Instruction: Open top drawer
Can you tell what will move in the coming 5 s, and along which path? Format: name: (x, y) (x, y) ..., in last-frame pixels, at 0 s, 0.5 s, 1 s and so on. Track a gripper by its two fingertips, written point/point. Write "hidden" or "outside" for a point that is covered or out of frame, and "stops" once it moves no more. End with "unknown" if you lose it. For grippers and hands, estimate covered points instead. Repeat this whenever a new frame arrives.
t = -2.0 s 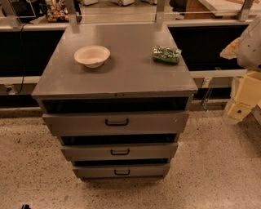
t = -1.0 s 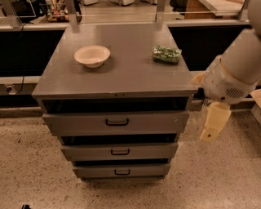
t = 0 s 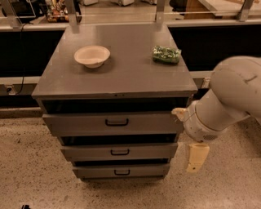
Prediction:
robot gripper with yellow fingers: (172, 112)/(191, 171) (169, 112)/(184, 166) (166, 111)/(176, 161) (163, 109)/(166, 159) (162, 106)/(163, 156) (159, 103)/(162, 152) (155, 100)/(159, 149) (153, 103)/(158, 150) (151, 105)/(157, 151) (151, 109)/(156, 143) (152, 112)/(154, 133)

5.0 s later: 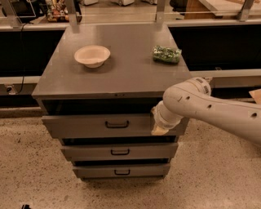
grey top drawer: (116, 120) (116, 124) (116, 125) (116, 125) (116, 125) (116, 126) (115, 128) (115, 134) stops
robot gripper with yellow fingers: (152, 112)/(154, 133) (153, 117)/(156, 135) (154, 114)/(159, 141) (154, 106)/(160, 147) (154, 108)/(160, 149) (154, 116)/(160, 150) (153, 128)/(159, 149) (150, 136)/(153, 144) (145, 129)/(156, 153) (142, 120)/(158, 154) (141, 119)/(150, 140)

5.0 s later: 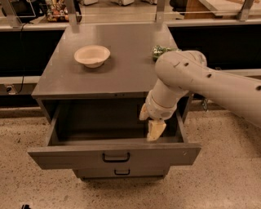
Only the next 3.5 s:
grey top drawer: (115, 136) (115, 136) (115, 136) (115, 136) (115, 136) (115, 141) (115, 145) (115, 145)
robot gripper with yellow fingers: (141, 119)/(150, 140) (145, 127)/(148, 133) (147, 131)/(149, 134) (149, 138)/(151, 140) (149, 142)/(152, 145) (146, 150)/(149, 153) (142, 158)/(146, 161) (140, 156)/(143, 158)

